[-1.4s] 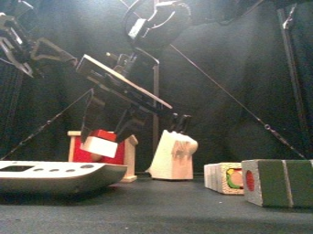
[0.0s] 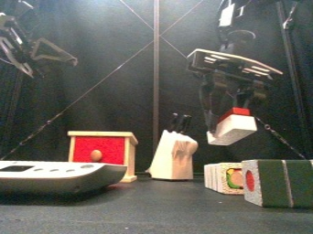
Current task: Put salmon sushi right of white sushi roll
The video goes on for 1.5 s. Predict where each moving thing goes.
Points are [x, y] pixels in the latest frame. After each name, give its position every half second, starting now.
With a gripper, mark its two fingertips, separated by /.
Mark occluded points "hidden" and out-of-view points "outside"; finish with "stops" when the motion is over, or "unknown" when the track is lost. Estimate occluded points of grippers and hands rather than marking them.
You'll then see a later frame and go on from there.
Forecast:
salmon sushi toy: [232, 127] [278, 137] [286, 155] [277, 168]
right gripper: [212, 135]/[237, 130] [255, 143]/[279, 140] [257, 160]/[284, 158] [248, 171]/[277, 169]

